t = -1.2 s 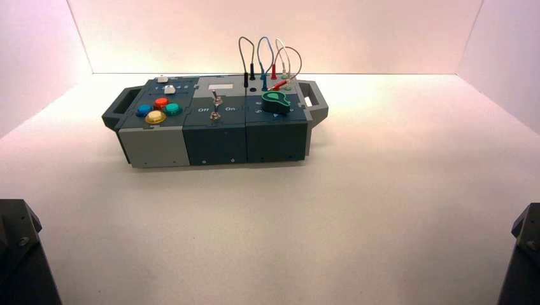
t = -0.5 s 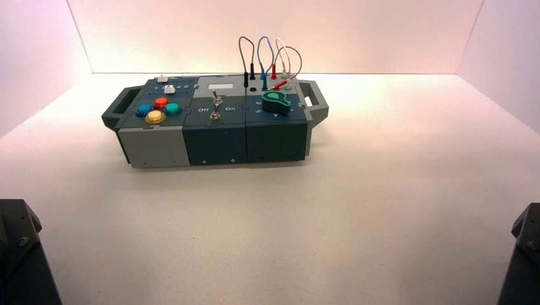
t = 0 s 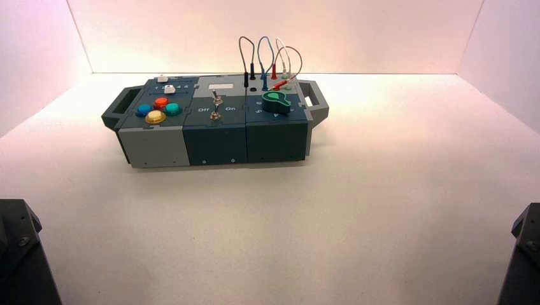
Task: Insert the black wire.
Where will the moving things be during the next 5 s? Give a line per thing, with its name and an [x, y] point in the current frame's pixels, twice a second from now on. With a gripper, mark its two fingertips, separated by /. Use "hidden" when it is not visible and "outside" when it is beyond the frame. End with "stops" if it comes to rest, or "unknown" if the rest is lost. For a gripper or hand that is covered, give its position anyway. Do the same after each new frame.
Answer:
robot's left gripper: outside [111, 3]/[123, 4] [122, 22]/[133, 25] [126, 21]/[138, 25] [129, 22]/[141, 25] stops
robot's right gripper: outside outside outside outside [277, 5]/[322, 3] [257, 21]/[301, 16] [243, 41]/[286, 35] [227, 62]/[268, 54] [223, 75]/[262, 66] [225, 76]/[258, 67] [232, 80]/[251, 75]

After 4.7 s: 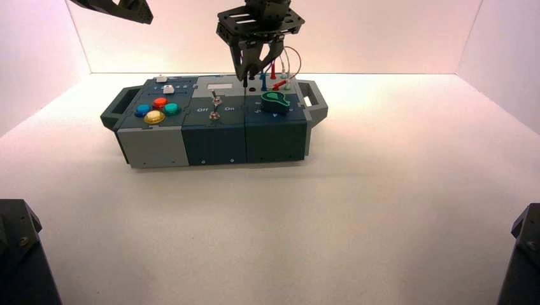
robot's right gripper: [227, 77]/[257, 70] [238, 79]/[245, 77] [240, 76]/[242, 76] [243, 75]/[244, 75] [246, 71]/[247, 71] [247, 69]/[248, 68] [248, 69]/[249, 68] [249, 75]/[250, 75] [249, 82]/[250, 82] [250, 84]/[251, 83] [251, 93]/[265, 86]

